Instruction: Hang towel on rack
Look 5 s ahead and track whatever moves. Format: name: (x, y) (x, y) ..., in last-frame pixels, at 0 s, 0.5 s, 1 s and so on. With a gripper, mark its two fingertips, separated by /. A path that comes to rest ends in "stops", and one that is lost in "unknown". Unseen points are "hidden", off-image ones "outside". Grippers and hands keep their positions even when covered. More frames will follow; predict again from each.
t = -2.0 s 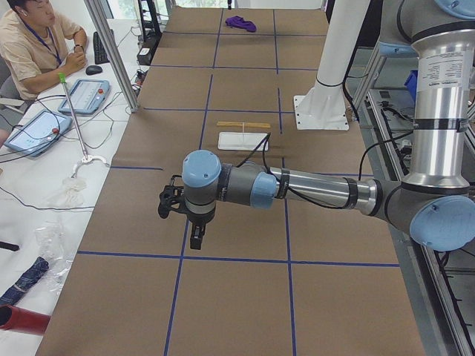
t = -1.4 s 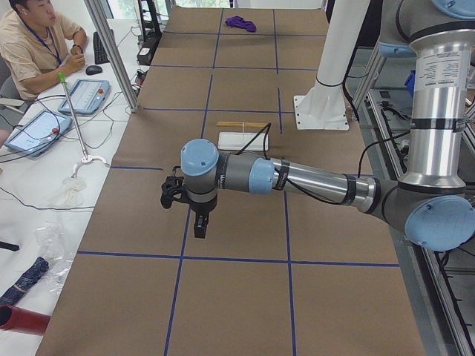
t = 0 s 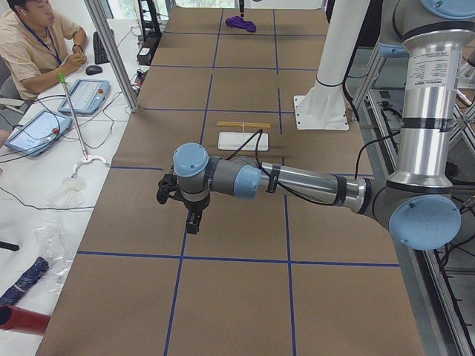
purple towel: (240, 24) (240, 24) (240, 24) (239, 26) (236, 31) (232, 36) (233, 50) (236, 69) (237, 83) (236, 89) (236, 90)
robot's left gripper: (196, 230)/(203, 206) (196, 230)/(203, 206) (195, 230)/(203, 205) (195, 228)/(202, 204) (193, 220)/(202, 197) (193, 212)/(203, 188) (200, 164)/(204, 143) (215, 113)/(211, 95) (223, 95)/(216, 80) (229, 86)/(221, 73) (234, 81)/(227, 70)
robot's right gripper: (242, 17)/(242, 12) (242, 21)/(242, 16) (243, 21)/(244, 17) (243, 19)/(243, 19) (237, 7)/(237, 7) (233, 8)/(233, 8) (230, 23)/(230, 23) (237, 44)/(238, 44) (240, 56)/(240, 56) (239, 58)/(239, 58) (237, 59)/(237, 59)

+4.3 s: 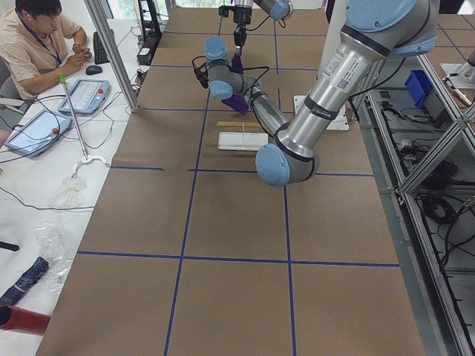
purple towel: (236, 89) (236, 90) (235, 90) (235, 90) (235, 90) (238, 103) (239, 114) (239, 123) (239, 127) stops
robot's left gripper: (227, 89)/(219, 75) (232, 83)/(224, 71) (236, 78)/(230, 70) (235, 73)/(235, 72) (236, 74)/(235, 74) (239, 86)/(239, 86) (238, 107)/(238, 107) (232, 130)/(232, 130) (229, 137)/(229, 137) (226, 146)/(226, 132) (222, 157)/(222, 138)
robot's right gripper: (239, 58)/(239, 58) (238, 59)/(238, 59) (237, 60)/(237, 60) (236, 61)/(236, 61) (238, 57)/(238, 57) (241, 46)/(242, 46) (240, 45)/(241, 44) (240, 45)/(241, 44) (239, 45)/(241, 43) (239, 44)/(241, 42) (234, 35)/(238, 32)

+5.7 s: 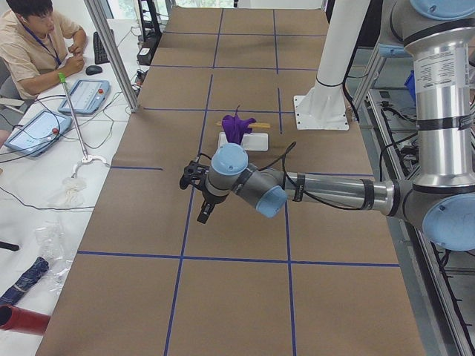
robot's left gripper: (203, 217)/(213, 195) (207, 240)/(215, 215) (228, 267)/(233, 240) (231, 268)/(235, 241) (218, 260)/(225, 234) (204, 245)/(213, 220) stops
robot's right gripper: (235, 8)/(234, 1) outside outside (251, 2)/outside (251, 5)/outside stops

